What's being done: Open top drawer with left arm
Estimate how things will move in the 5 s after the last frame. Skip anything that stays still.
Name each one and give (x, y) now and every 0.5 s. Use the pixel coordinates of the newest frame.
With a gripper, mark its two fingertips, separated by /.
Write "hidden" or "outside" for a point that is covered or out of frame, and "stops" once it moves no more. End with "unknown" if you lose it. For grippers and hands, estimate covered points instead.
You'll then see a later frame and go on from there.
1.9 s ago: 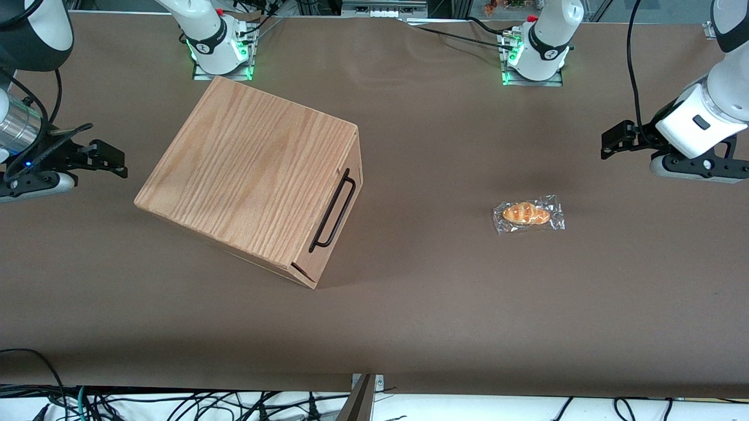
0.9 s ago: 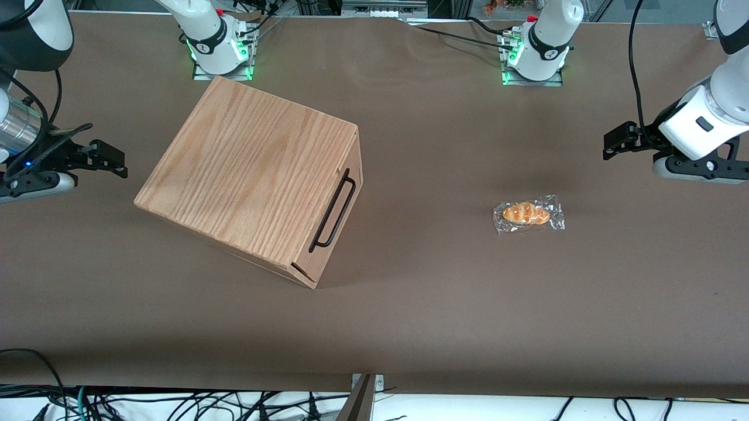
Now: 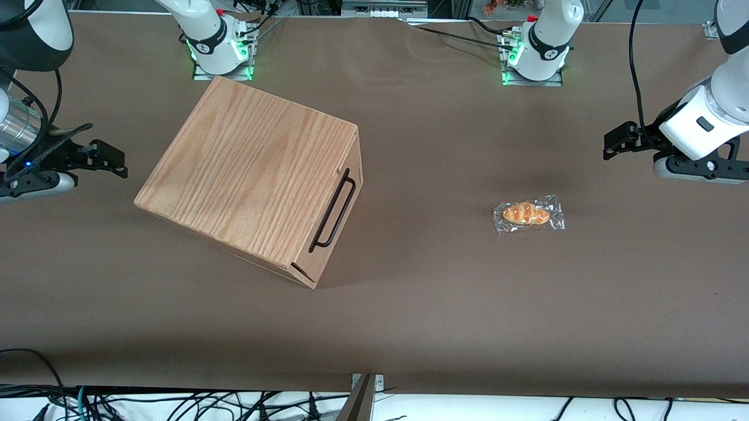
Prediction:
wooden top drawer with black handle: (264, 185) (264, 185) (264, 185) (264, 185) (264, 185) (264, 185) (264, 185) (264, 185) (270, 187) (281, 191) (300, 198)
gripper: (606, 155)/(652, 160) (559, 149)/(602, 159) (464, 164)/(502, 182) (373, 186)/(412, 197) (356, 220)/(392, 228) (342, 212)/(377, 220) (335, 206)/(369, 215) (339, 209)/(373, 219) (343, 212)/(377, 223) (357, 219)/(392, 232) (375, 227)/(409, 240)

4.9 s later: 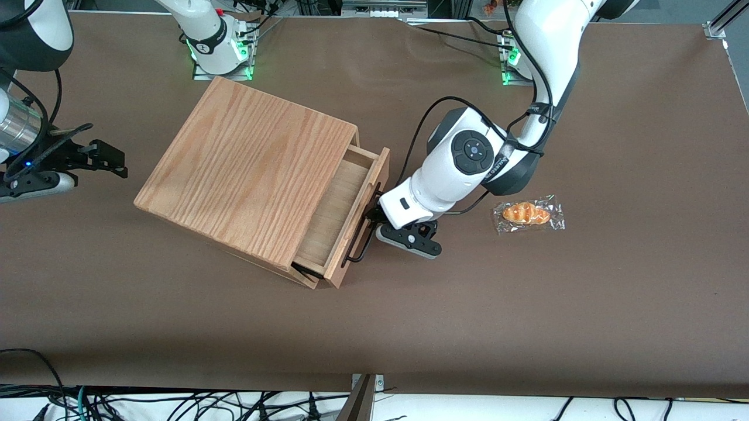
wooden top drawer with black handle: (296, 196) (311, 202) (327, 208) (347, 216) (361, 221) stops
gripper: (371, 225)/(405, 238) (385, 232)/(419, 245) (402, 238)/(436, 251) (425, 245)/(459, 259) (436, 249)/(469, 263) (428, 244)/(461, 257) (443, 241)/(476, 253) (518, 234)/(554, 243) (600, 207)/(641, 216) (636, 175)/(683, 185) (625, 151)/(671, 160)

